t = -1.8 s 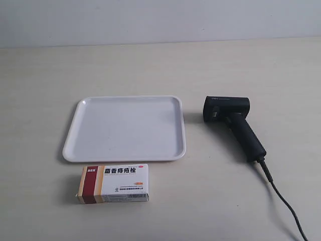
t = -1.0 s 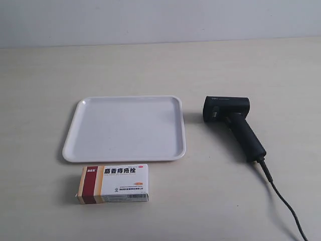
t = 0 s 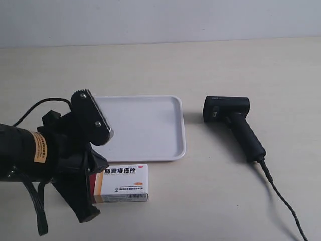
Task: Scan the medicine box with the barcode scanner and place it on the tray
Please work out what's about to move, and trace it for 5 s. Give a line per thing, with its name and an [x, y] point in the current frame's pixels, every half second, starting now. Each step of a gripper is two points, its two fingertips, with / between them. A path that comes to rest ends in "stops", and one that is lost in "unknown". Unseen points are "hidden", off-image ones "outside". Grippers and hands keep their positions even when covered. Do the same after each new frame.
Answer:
white and red medicine box: [113, 184] [113, 184] [113, 183] [113, 181] [113, 181] [113, 181] [113, 181] [113, 181] [115, 170] [108, 126] [105, 120]
robot's left gripper: [106, 167]/[106, 167] [104, 153]/[121, 193] [111, 157]/[125, 192] [114, 92]/[135, 123] [143, 114]/[144, 116] [145, 156]/[145, 157] [129, 134]/[130, 139] [120, 153]/[120, 199] [124, 162]/[126, 196] [120, 107]/[123, 136] [114, 114]/[117, 138]
robot's right gripper: outside outside outside outside outside outside outside outside outside outside [239, 115]/[272, 116]

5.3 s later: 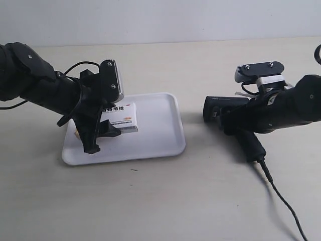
white and red medicine box: [106, 121] [107, 122] [108, 124] [104, 126] [101, 124] [111, 117] [115, 129] stops
black barcode scanner: [236, 125] [236, 125] [243, 119] [246, 118] [245, 117] [236, 118] [231, 123] stops
robot's left gripper: [116, 110]/[119, 134] [117, 112]/[120, 136] [118, 114]/[120, 138] [112, 118]/[113, 141] [108, 117]/[110, 140] [115, 107]/[123, 127] [117, 110]/[131, 141] [109, 73]/[115, 81] [37, 88]/[38, 89] outside outside
robot's right gripper: [221, 124]/[257, 119] [222, 121]/[246, 114] [229, 115]/[254, 103] [232, 118]/[255, 103] [233, 116]/[256, 100] [221, 119]/[245, 109] [218, 121]/[244, 114] [251, 58]/[281, 53] [305, 97]/[305, 97] [306, 101]/[306, 101] [306, 101]/[306, 101]

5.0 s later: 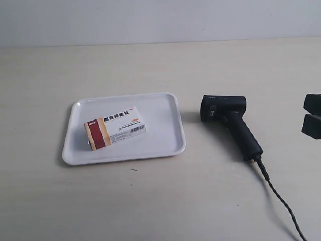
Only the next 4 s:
robot's right gripper: [306, 101]/[306, 101] [306, 101]/[306, 101] [306, 101]/[306, 101] [306, 100]/[306, 100] outside outside outside outside outside

